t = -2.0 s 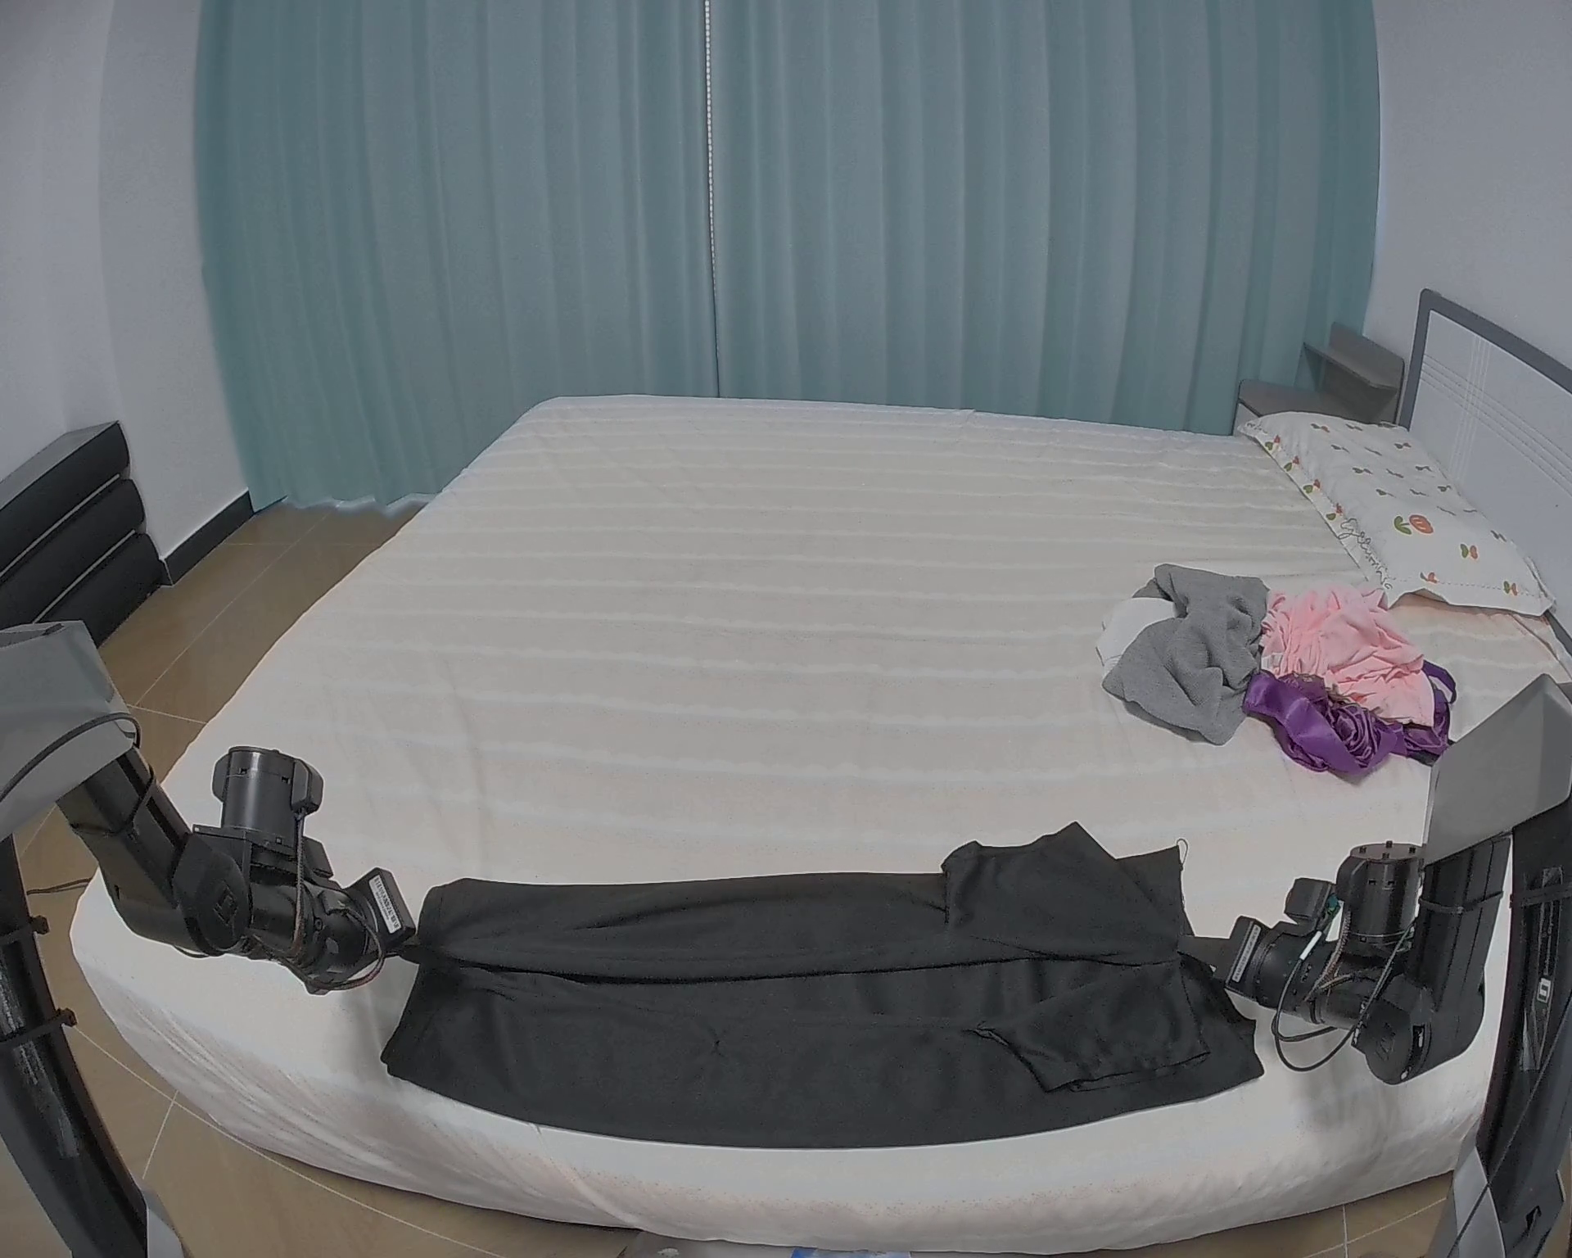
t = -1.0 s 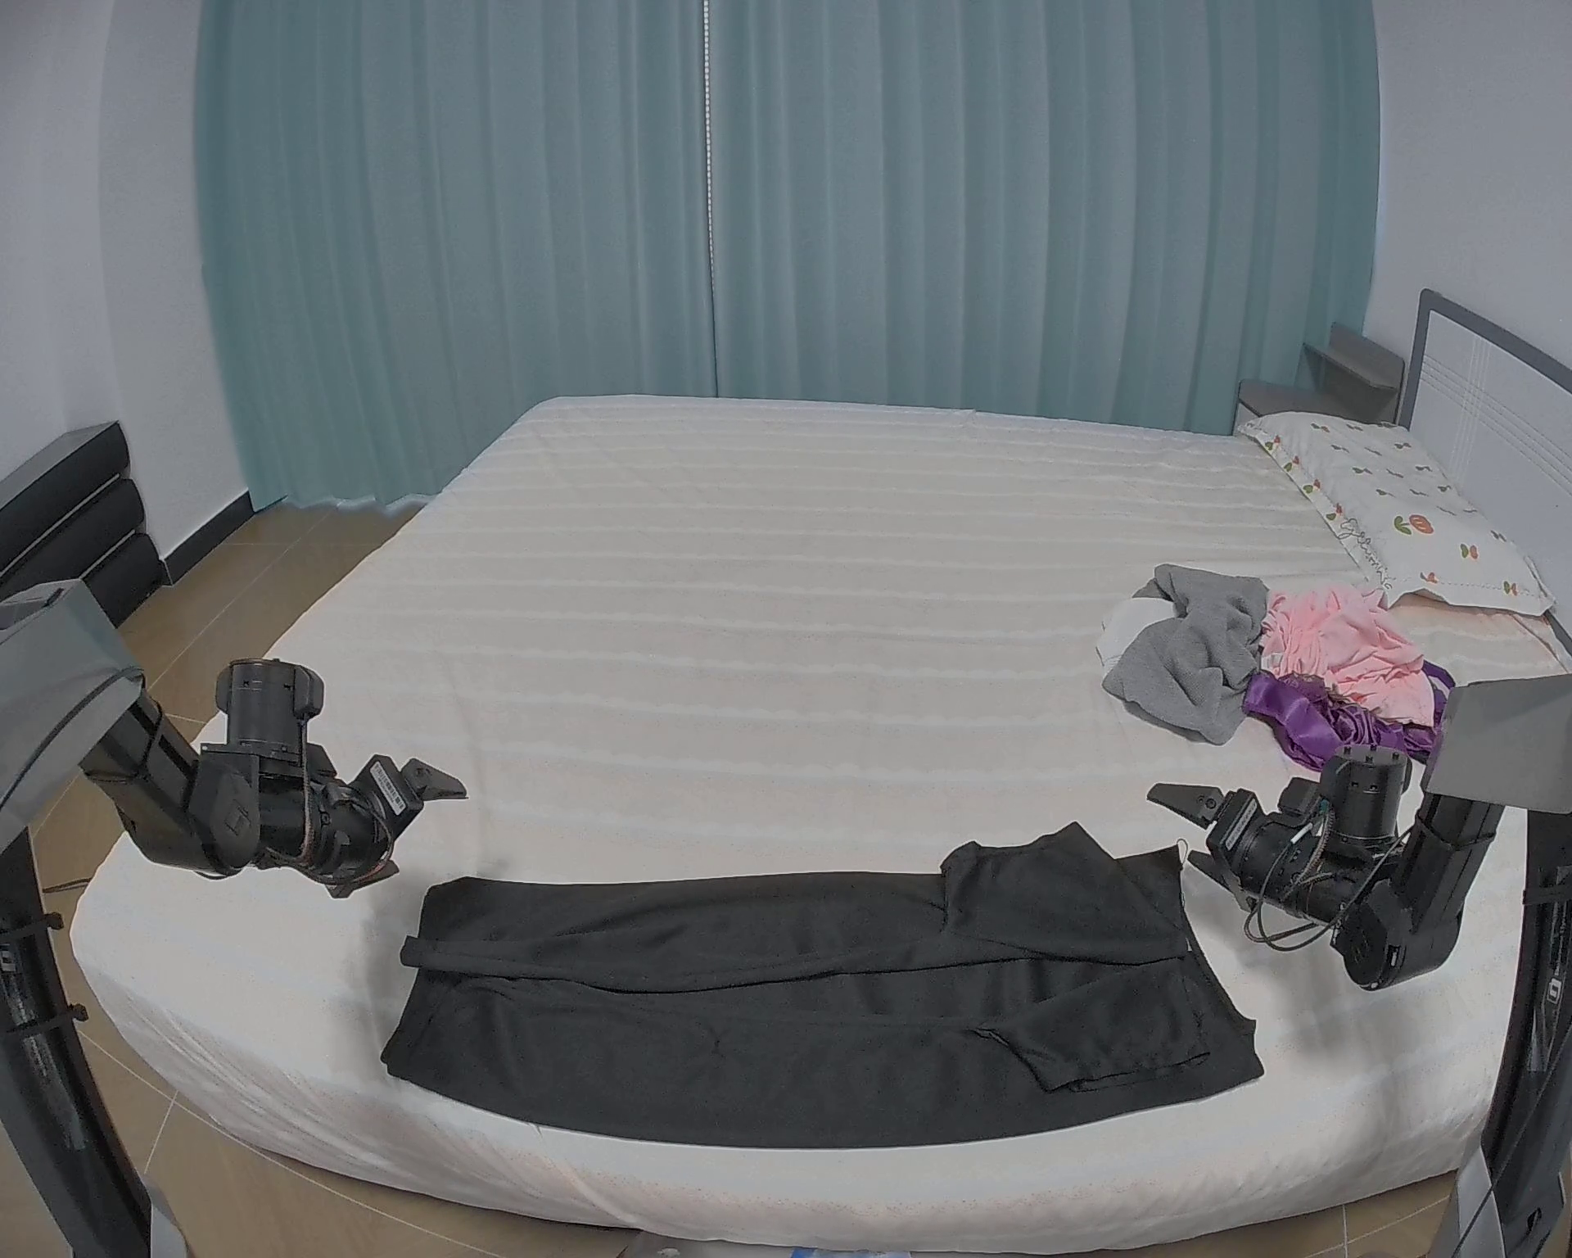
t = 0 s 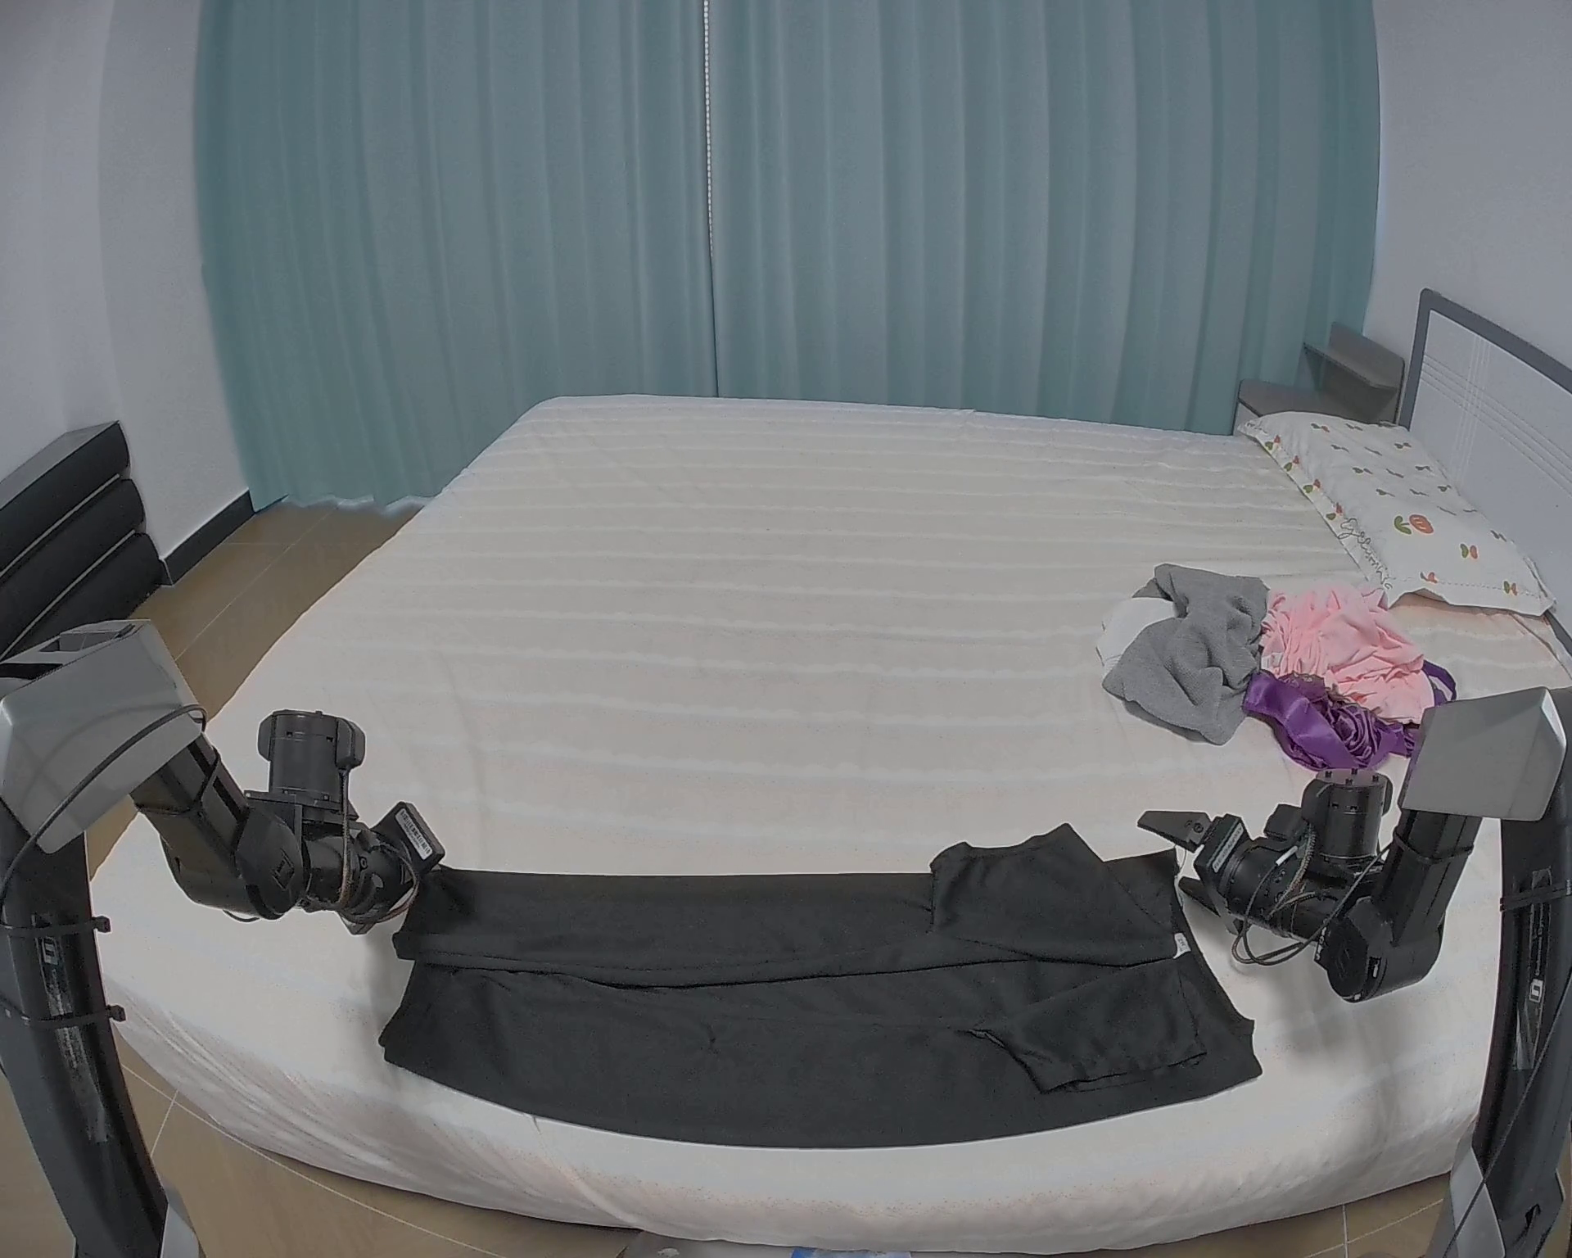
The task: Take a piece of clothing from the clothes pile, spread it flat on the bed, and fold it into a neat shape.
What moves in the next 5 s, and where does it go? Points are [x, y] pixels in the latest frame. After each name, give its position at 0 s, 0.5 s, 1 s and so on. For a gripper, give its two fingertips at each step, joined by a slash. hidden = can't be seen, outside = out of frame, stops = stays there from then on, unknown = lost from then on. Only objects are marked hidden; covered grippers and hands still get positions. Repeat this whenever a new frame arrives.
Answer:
black short-sleeved dress: [823, 995] [823, 995] [823, 995] [823, 995] [823, 995] [823, 995] [823, 955] [823, 939] stops
robot's left gripper: [428, 869]/[431, 866] [434, 873]/[437, 870] [435, 876]/[439, 872] [436, 875]/[440, 872] [399, 906]/[465, 836] [384, 946]/[449, 867] [389, 994]/[455, 916] [391, 1026]/[462, 953] [399, 1004]/[450, 954] [404, 1002]/[409, 999] [406, 1003]/[410, 999]
robot's right gripper: [1146, 822]/[1184, 884] [1144, 813]/[1183, 875] [1160, 842]/[1163, 846] [1165, 835]/[1170, 842] [1171, 786]/[1208, 854] [1211, 814]/[1246, 889] [1229, 850]/[1258, 931] [1222, 884]/[1254, 964] [1215, 912]/[1252, 989] [1206, 930]/[1252, 1003] [1189, 969]/[1245, 1034]

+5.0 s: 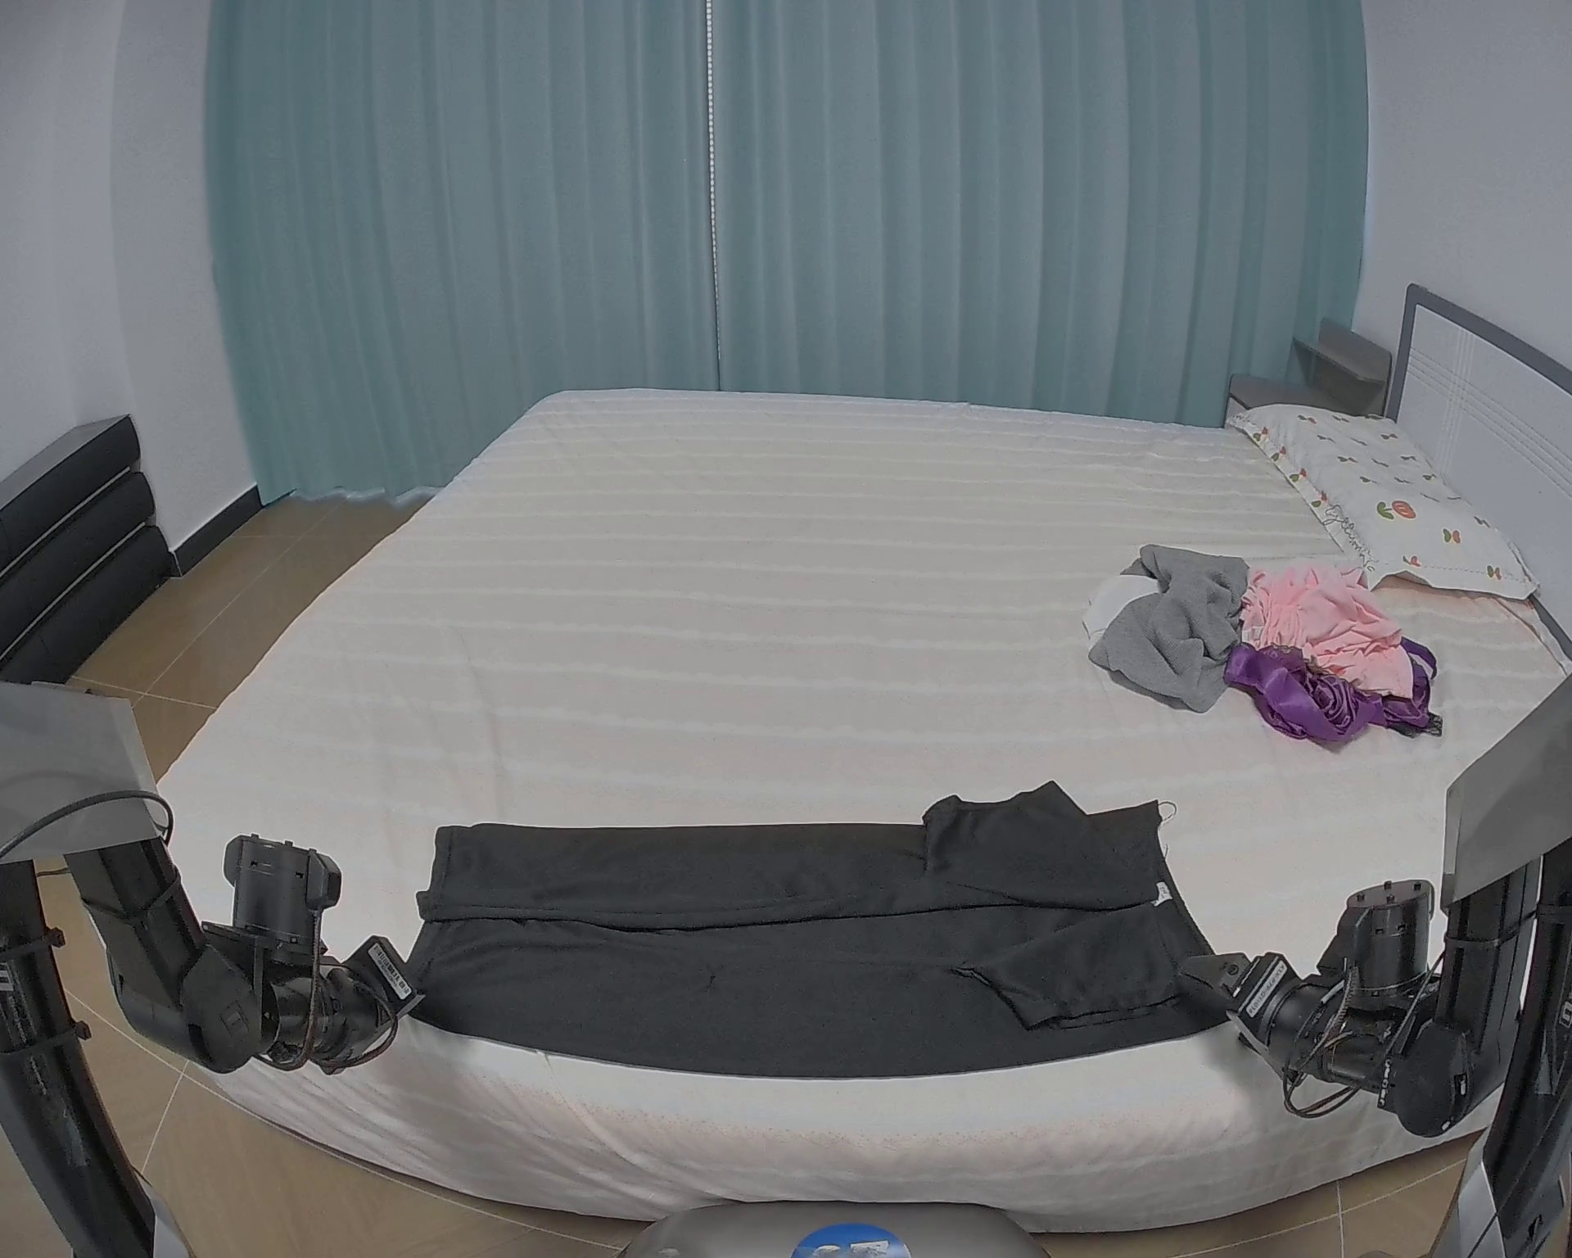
black short-sleeved dress: [823, 939] [823, 938] [825, 935] [825, 939] [825, 941] [825, 941] [834, 941] [870, 940] [871, 923] [865, 899] [865, 899]
robot's left gripper: [406, 1003]/[410, 999] [406, 998]/[410, 995] [397, 976]/[402, 972] [400, 992]/[408, 986] [368, 1008]/[438, 938] [367, 970]/[429, 890] [371, 972]/[430, 888] [373, 974]/[432, 891] [375, 977]/[434, 894] [392, 985]/[448, 899] [396, 989]/[452, 904]
robot's right gripper: [1189, 969]/[1245, 1034] [1198, 1004]/[1202, 1008] [1216, 996]/[1220, 1000] [1201, 1006]/[1221, 1025] [1212, 929]/[1268, 994] [1219, 875]/[1266, 953] [1187, 897]/[1234, 977] [1181, 907]/[1228, 986] [1159, 921]/[1204, 1005] [1118, 909]/[1162, 991] [1121, 906]/[1163, 988]

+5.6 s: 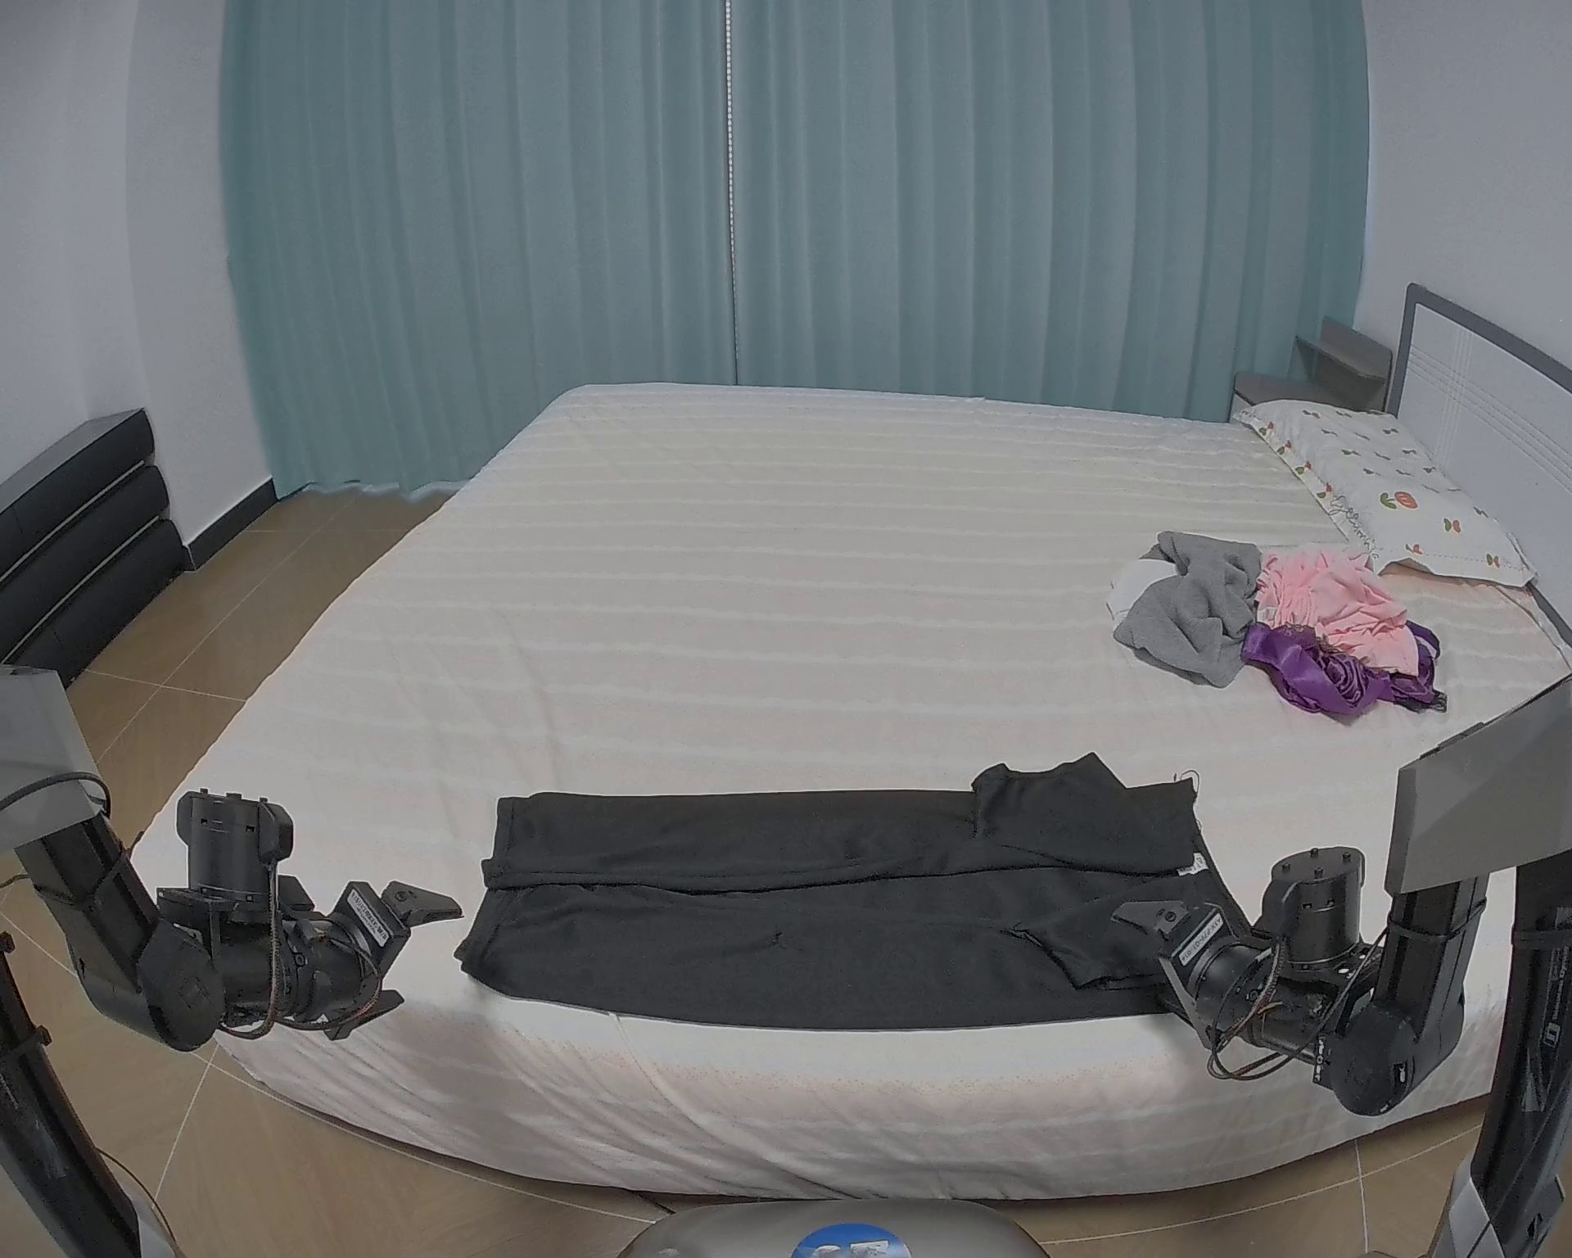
black short-sleeved dress: [865, 899] [865, 899] [865, 899] [865, 901] [869, 916] [875, 934] stops
robot's left gripper: [398, 992]/[454, 907] [398, 992]/[454, 907] [398, 992]/[454, 907] [396, 990]/[452, 905] [395, 984]/[451, 899] [414, 936]/[471, 852] [446, 915]/[513, 839] [475, 909]/[521, 863] [484, 834]/[488, 830] stops
robot's right gripper: [1122, 915]/[1165, 994] [1146, 956]/[1149, 960] [1156, 974]/[1159, 978] [1137, 953]/[1183, 1027] [1210, 860]/[1249, 946] [1207, 848]/[1243, 935] [1204, 860]/[1240, 946] [1200, 861]/[1237, 947] [1155, 841]/[1201, 926] [1133, 799]/[1196, 860] [1124, 836]/[1192, 878]

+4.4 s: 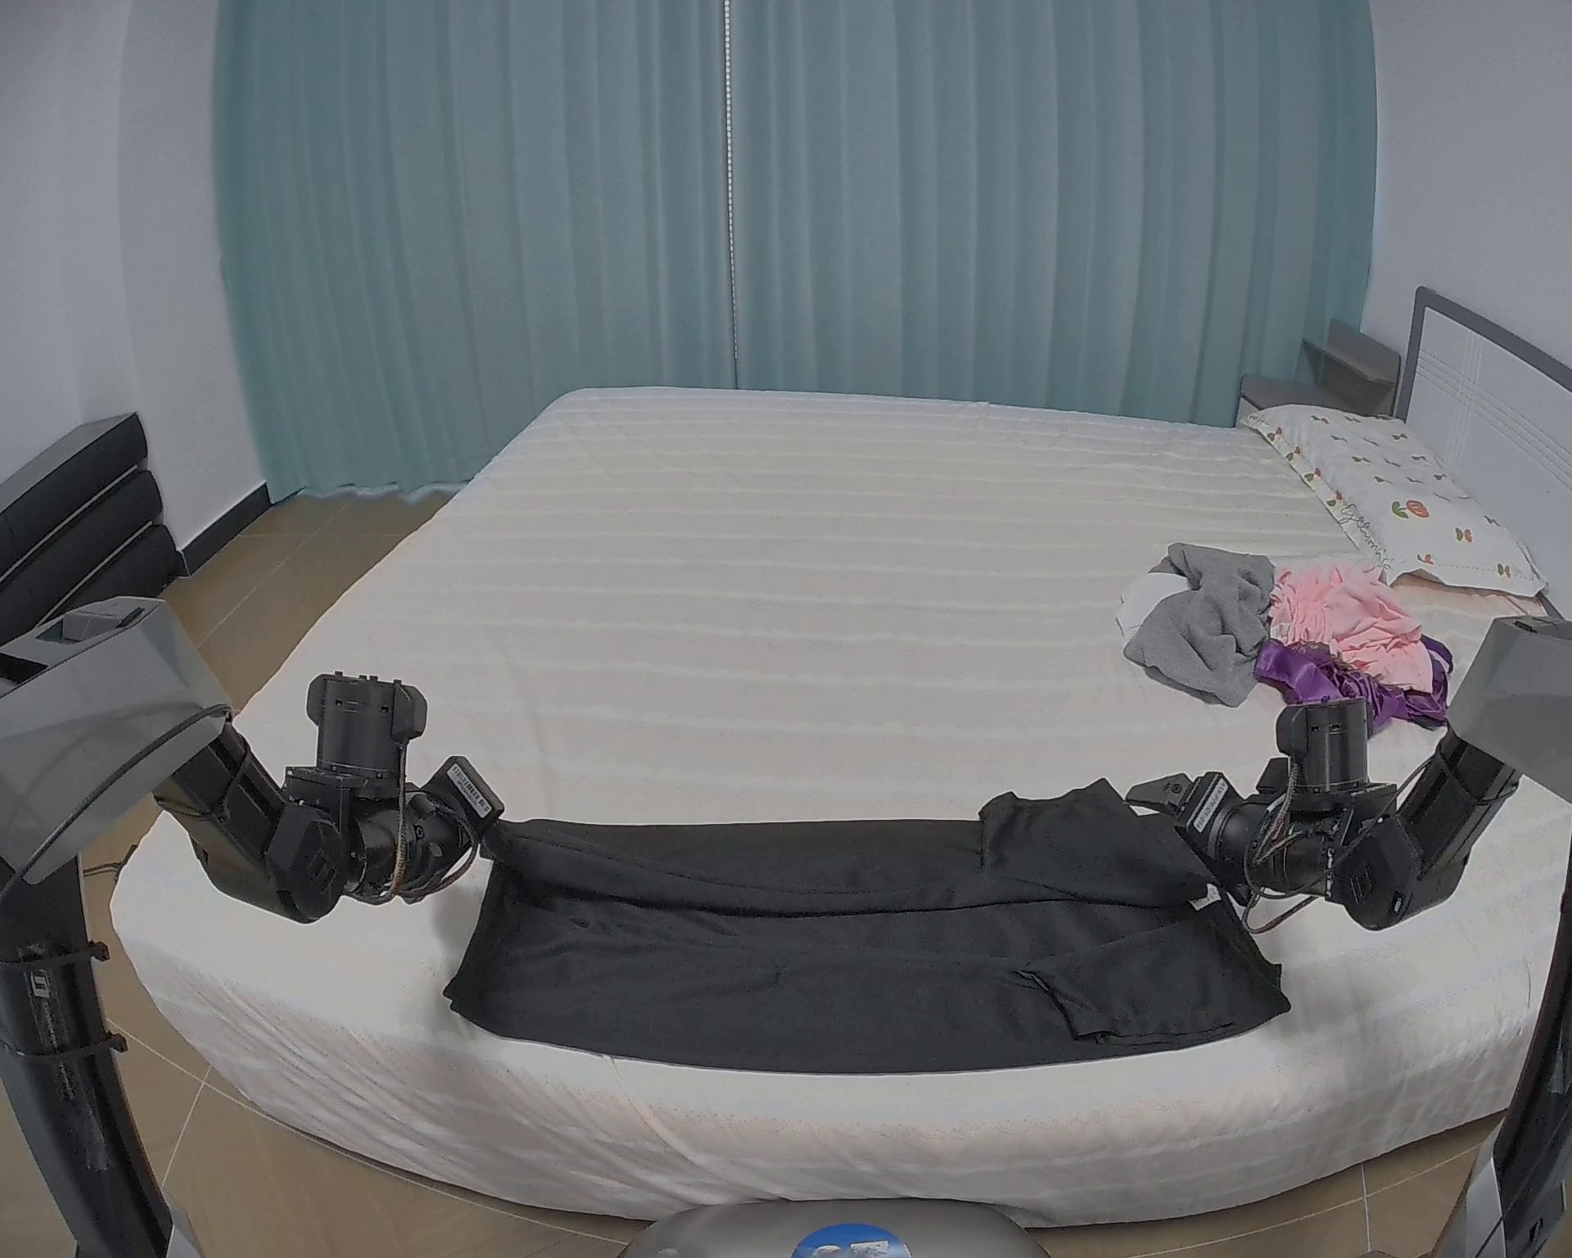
robot's right gripper: [1133, 800]/[1193, 867] [1124, 831]/[1191, 876] [1178, 850]/[1182, 853] [1187, 832]/[1202, 842] [1129, 820]/[1195, 861] [1175, 834]/[1179, 836] [1182, 814]/[1185, 816] [1151, 792]/[1207, 836] [1168, 821]/[1228, 892] [1150, 841]/[1199, 899] [1178, 859]/[1182, 864]

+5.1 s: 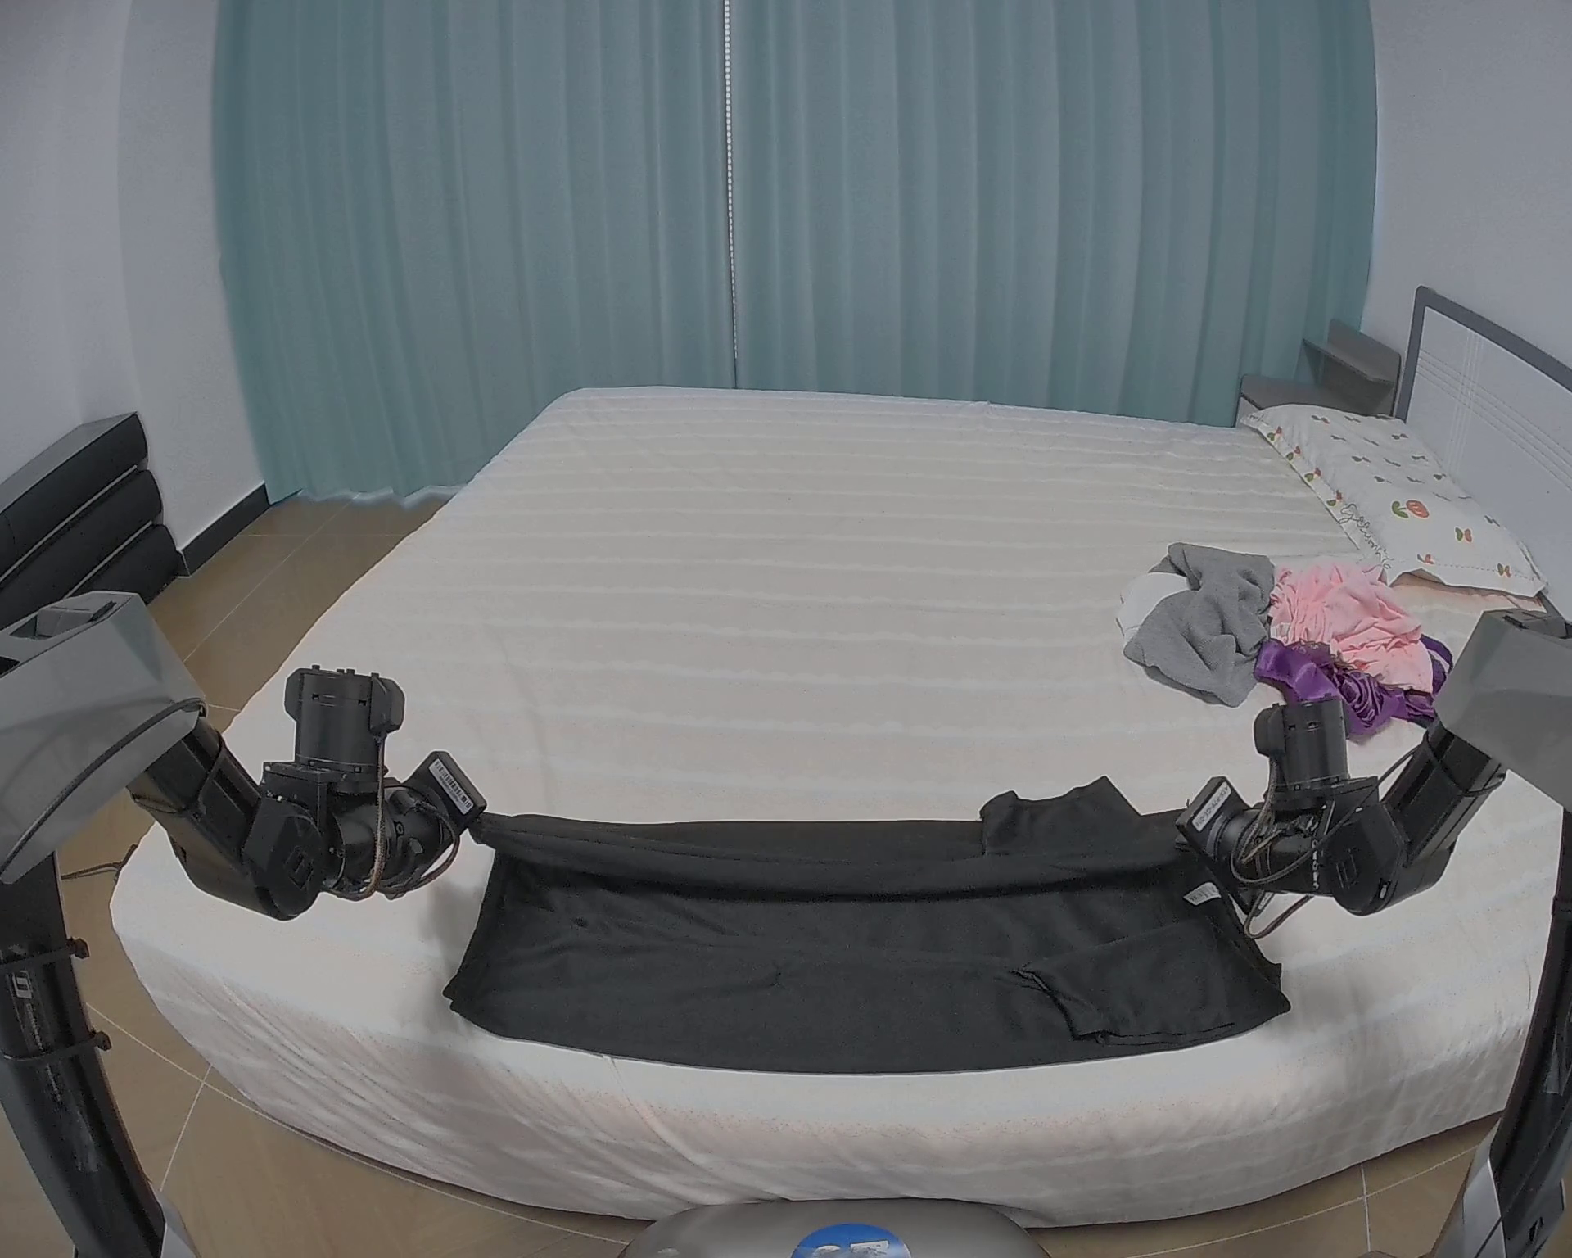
robot's left gripper: [464, 817]/[468, 812] [453, 719]/[457, 715] [461, 756]/[464, 752] [458, 850]/[462, 847] [458, 883]/[469, 876] [424, 884]/[505, 829] [457, 883]/[543, 852] [454, 890]/[544, 867] [458, 904]/[547, 883] [466, 913]/[556, 891] [479, 919]/[571, 897]
robot's right gripper: [1185, 845]/[1188, 850] [1198, 735]/[1201, 739] [1196, 781]/[1199, 786] [1192, 868]/[1196, 872] [1182, 885]/[1196, 900] [1182, 830]/[1237, 904] [1240, 861]/[1277, 939] [1240, 874]/[1272, 954] [1224, 905]/[1257, 982] stops

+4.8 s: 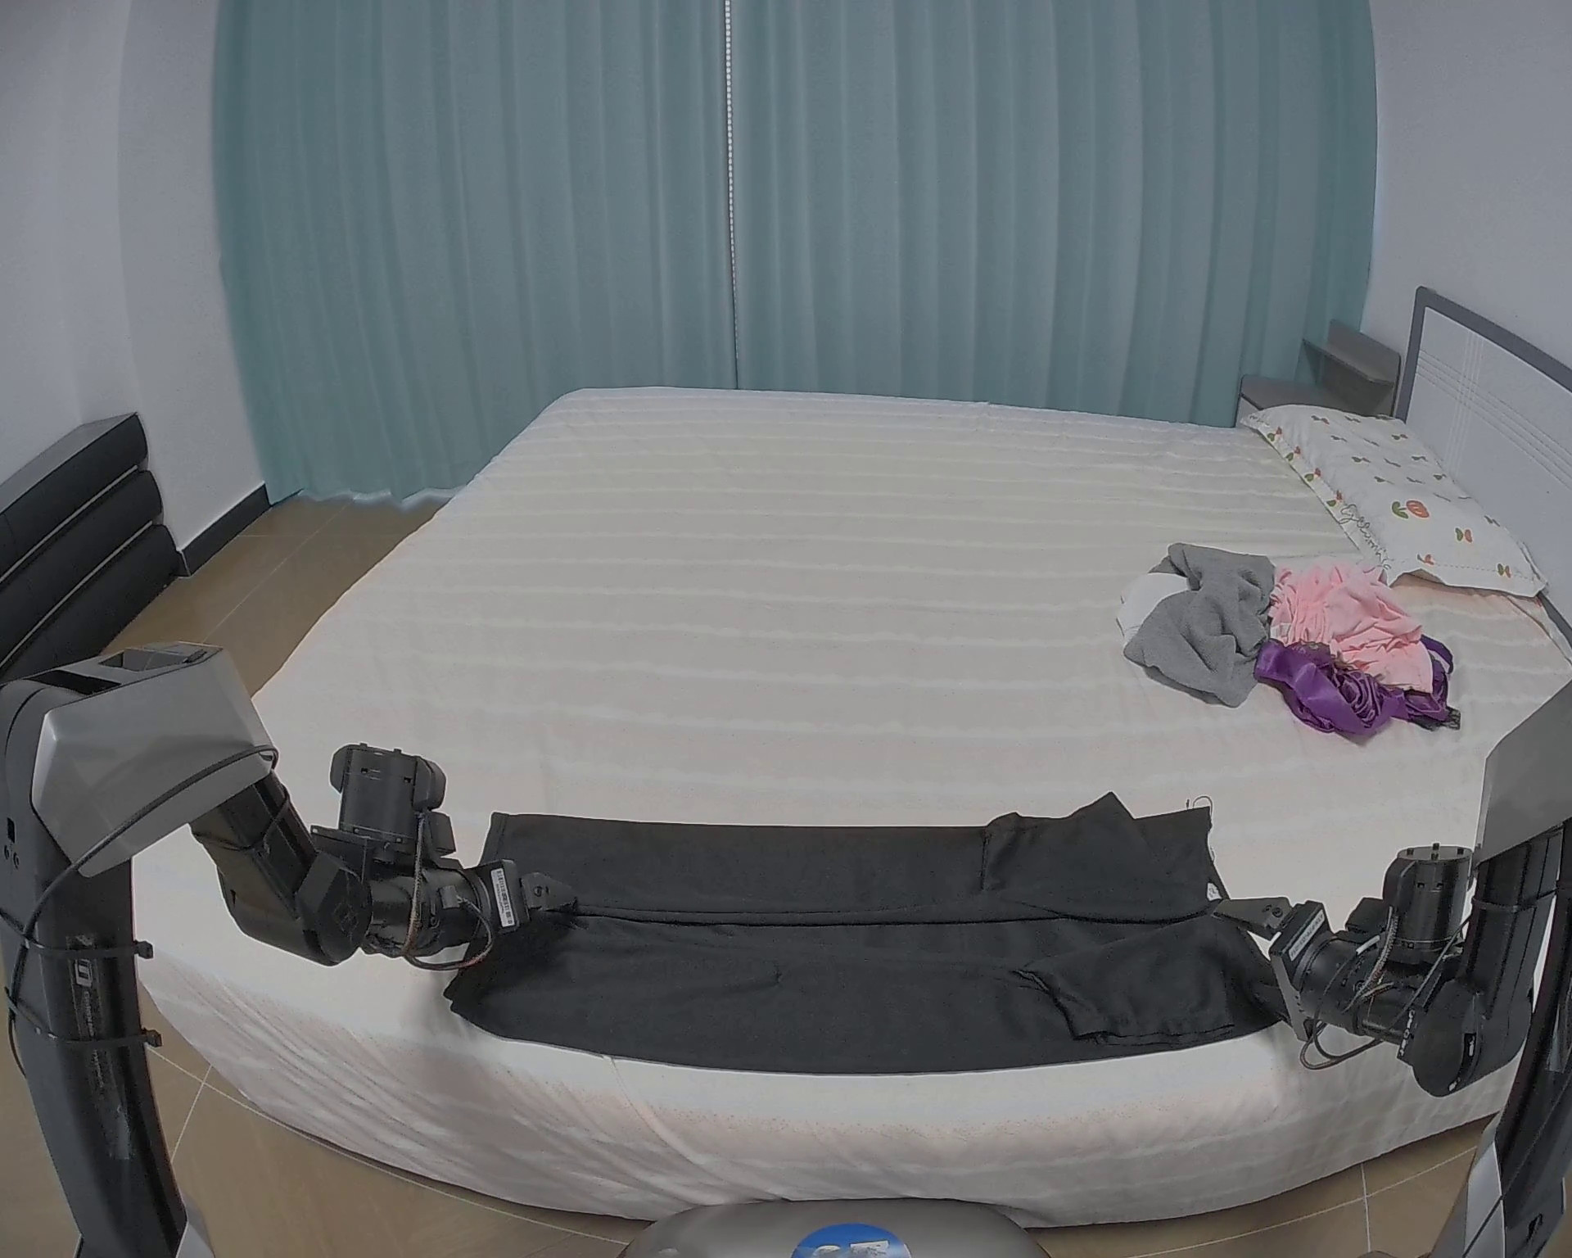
black short-sleeved dress: [872, 936] [872, 936] [872, 936] [872, 936] [872, 936] [870, 935] [857, 927] [837, 917] [817, 906] [766, 911] [706, 919]
robot's left gripper: [478, 918]/[569, 896] [473, 900]/[565, 877] [479, 906]/[571, 882] [511, 907]/[541, 899] [518, 894]/[525, 892] [519, 891]/[525, 889] [520, 885]/[526, 883] [528, 862]/[534, 859] [549, 827]/[556, 824] [604, 809]/[612, 806] [706, 795]/[715, 793]

